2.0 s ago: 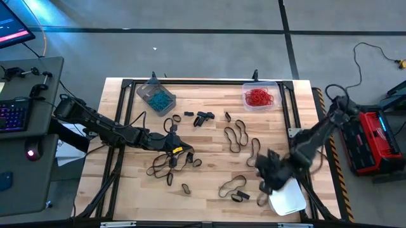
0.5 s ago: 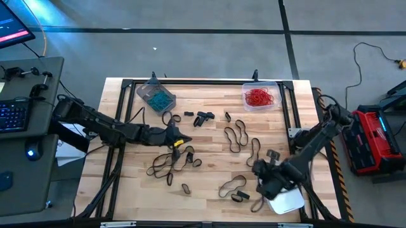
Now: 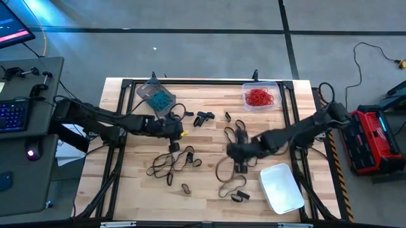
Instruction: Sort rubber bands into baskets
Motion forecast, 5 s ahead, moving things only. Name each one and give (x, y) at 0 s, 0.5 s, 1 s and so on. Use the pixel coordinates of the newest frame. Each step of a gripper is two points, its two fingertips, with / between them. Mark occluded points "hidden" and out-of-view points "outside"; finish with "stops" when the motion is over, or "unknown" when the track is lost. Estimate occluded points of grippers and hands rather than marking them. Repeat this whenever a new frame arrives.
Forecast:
long black rubber band: (232, 139) (232, 139) (232, 139) (232, 139) (231, 140) (231, 141) (231, 141) (231, 141) (233, 142) (251, 163) hidden
robot's left gripper: (186, 134)/(186, 134) (186, 136)/(186, 137) (192, 138)/(192, 138) (190, 142)/(190, 142) (190, 142)/(190, 142) (192, 145)/(192, 145) (194, 150)/(194, 150) stops
robot's right gripper: (229, 153)/(229, 153) (220, 143)/(220, 143) (226, 137)/(228, 134) (226, 135)/(232, 129) (226, 136)/(226, 135) (231, 149)/(231, 149) (225, 140)/(230, 134) (227, 133)/(231, 128) (230, 136)/(230, 136) (252, 152)/(252, 152) (276, 168)/(276, 168)

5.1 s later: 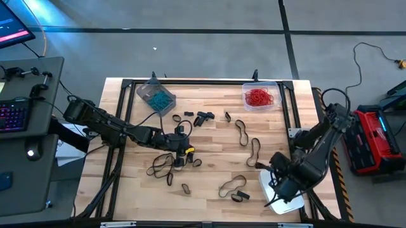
white plastic basket: (282, 189) (281, 187) (280, 185) (278, 184) (276, 181) (276, 181) (275, 180) (272, 178) stops
robot's right gripper: (282, 171)/(282, 171) (274, 183)/(274, 183) (269, 174)/(269, 174) (263, 168)/(263, 168) (265, 167)/(265, 167) (259, 166)/(259, 166) (256, 166)/(256, 166) (254, 165)/(254, 165) (252, 162)/(252, 162) (263, 173)/(264, 172) (265, 180)/(265, 179)

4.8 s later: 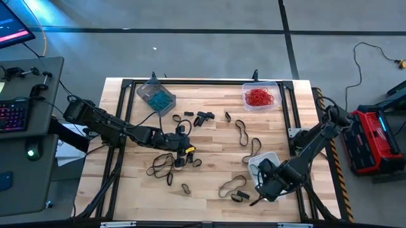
white plastic basket: (270, 176) (269, 176) (272, 180) (276, 184) stops
long black rubber band: (262, 172) (263, 172) (265, 176) (268, 179) stops
small black rubber band: (228, 117) (228, 117) (228, 117) (228, 117) (228, 117) (228, 117) hidden hidden (226, 125) hidden hidden
robot's right gripper: (268, 182)/(269, 181) (267, 191)/(267, 191) (285, 202)/(285, 202) (265, 188)/(265, 188) (239, 151)/(239, 151) (227, 121)/(231, 118) (226, 120)/(231, 116) (227, 119)/(228, 118) (233, 136)/(233, 135) (263, 174)/(263, 174) (272, 182)/(273, 181)

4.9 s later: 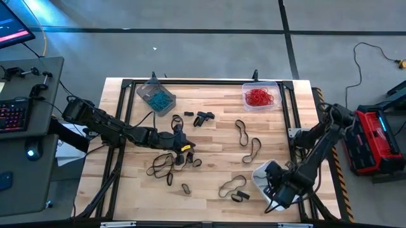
robot's right gripper: (272, 181)/(273, 181) (273, 179)/(276, 175) (257, 157)/(258, 156) (243, 137)/(246, 135) (240, 131)/(246, 127) (237, 132)/(243, 129) (240, 135)/(240, 135) (242, 149)/(242, 148) (237, 140)/(240, 135) (239, 136)/(242, 131) (237, 137)/(240, 132)

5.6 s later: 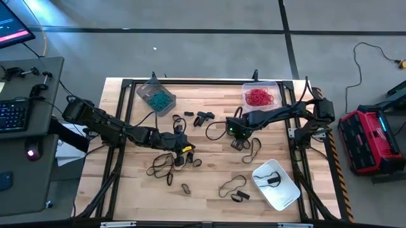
long black rubber band: (243, 137) (255, 153) (267, 170) (279, 187) (279, 185) (278, 185) stops
long black rubber band: (183, 158) (183, 158) (183, 158) (183, 158) (183, 158) (183, 158) (183, 158) (185, 154) (190, 151) (193, 151) (196, 152)
robot's left gripper: (195, 147)/(195, 148) (195, 147)/(195, 148) (195, 147)/(195, 148) (194, 147)/(194, 147) (187, 146)/(188, 149) (183, 150)/(183, 155) (183, 152)/(183, 153) (185, 145)/(185, 145) (192, 144)/(192, 144) stops
robot's right gripper: (238, 138)/(239, 138) (244, 147)/(244, 147) (270, 173)/(270, 173) (276, 183)/(276, 183) (271, 182)/(275, 177) (265, 179)/(269, 173) (260, 176)/(263, 170) (238, 163)/(241, 156) (210, 154)/(213, 146) (198, 149)/(201, 142) (197, 149)/(198, 149)

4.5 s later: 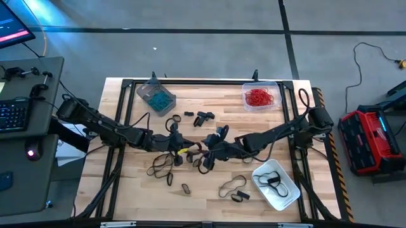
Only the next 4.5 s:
long black rubber band: (193, 151) (196, 152) (218, 154) (252, 164) (267, 170) (274, 181) hidden hidden hidden hidden
robot's left gripper: (194, 143)/(194, 143) (194, 143)/(194, 144) (194, 143)/(194, 148) (193, 142)/(194, 149) (192, 143)/(193, 150) (192, 143)/(193, 150) (189, 148)/(189, 155) (173, 159)/(172, 165) (168, 150)/(169, 157) (168, 156)/(168, 157)
robot's right gripper: (198, 149)/(201, 142) (197, 149)/(198, 149) (212, 152)/(212, 152) (251, 168)/(251, 168) (271, 180)/(271, 180) (276, 195)/(276, 195) (268, 190)/(270, 188) (265, 187)/(269, 179) (262, 184)/(266, 176) (260, 184)/(264, 176)

